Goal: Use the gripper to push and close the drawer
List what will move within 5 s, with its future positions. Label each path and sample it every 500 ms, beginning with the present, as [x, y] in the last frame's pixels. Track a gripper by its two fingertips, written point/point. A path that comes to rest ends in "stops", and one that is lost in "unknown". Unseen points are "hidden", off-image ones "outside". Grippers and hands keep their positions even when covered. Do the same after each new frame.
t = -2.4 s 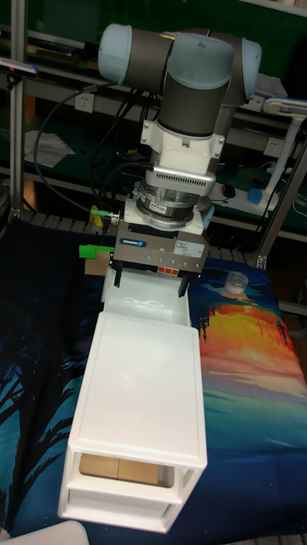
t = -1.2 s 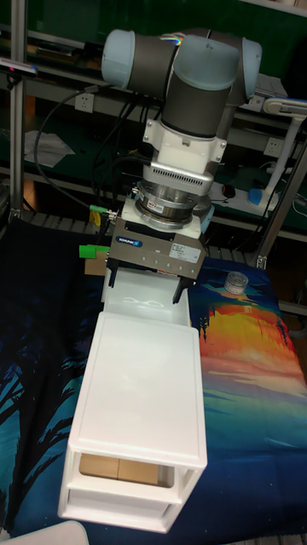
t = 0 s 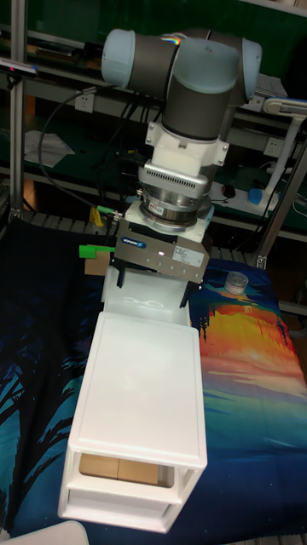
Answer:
gripper: [119, 287]/[182, 307] [127, 310]/[196, 313] [118, 297]/[185, 307] [110, 286]/[177, 302] [111, 280]/[175, 296] [113, 277]/[177, 292] [115, 274]/[179, 288] [124, 278]/[189, 288] [133, 283]/[197, 289] [132, 283]/[196, 290] [127, 281]/[191, 291]

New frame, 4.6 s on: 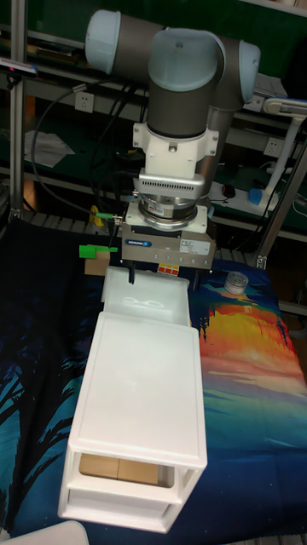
gripper: [131, 283]/[195, 290] [127, 281]/[190, 292] [126, 281]/[189, 293] [125, 277]/[188, 290] [124, 273]/[187, 287] [124, 267]/[185, 281] [122, 257]/[181, 271] [121, 256]/[177, 269] [120, 264]/[174, 276] [121, 267]/[175, 278] [122, 270]/[175, 279]

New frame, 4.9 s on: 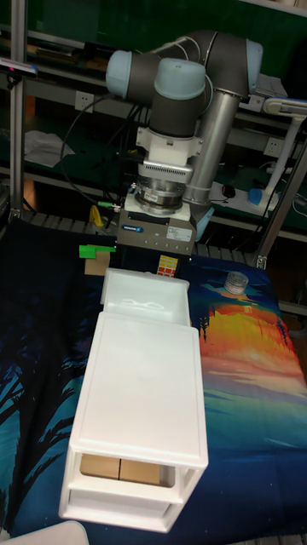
white plastic drawer: [143, 333] [143, 333] [142, 334] [143, 338] [144, 341] [144, 345] [144, 349] [143, 353] [143, 359] [143, 365] [142, 371]
gripper: [122, 270]/[176, 279] [119, 270]/[173, 281] [114, 271]/[169, 283] [115, 274]/[171, 285] [117, 278]/[173, 288] [117, 281]/[174, 291] [115, 283]/[173, 294] [114, 287]/[173, 298] [113, 290]/[172, 301] [113, 296]/[174, 306] [112, 300]/[174, 311]

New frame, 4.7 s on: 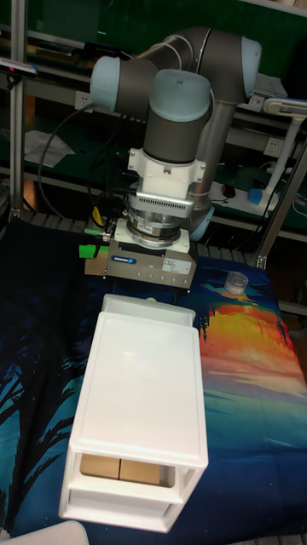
white plastic drawer: [142, 367] [142, 373] [141, 379] [141, 385] [141, 390] [141, 394] [141, 397] [141, 400] stops
gripper: [113, 298]/[174, 308] [112, 302]/[174, 313] [110, 306]/[175, 317] [111, 311]/[176, 322] [112, 315]/[178, 327] [113, 318]/[179, 330] [113, 320]/[180, 332] [114, 322]/[181, 334] [114, 311]/[180, 323] [115, 300]/[179, 312] [116, 291]/[178, 303]

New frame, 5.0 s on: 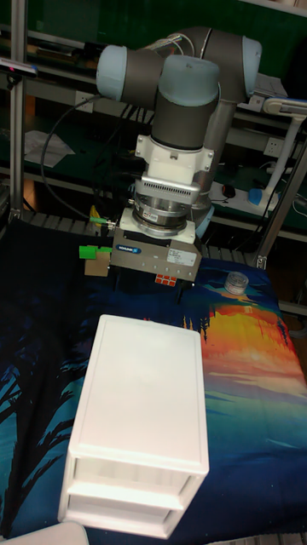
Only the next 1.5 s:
gripper: [116, 291]/[178, 303] [112, 288]/[173, 299] [108, 286]/[168, 294] [106, 284]/[165, 292]

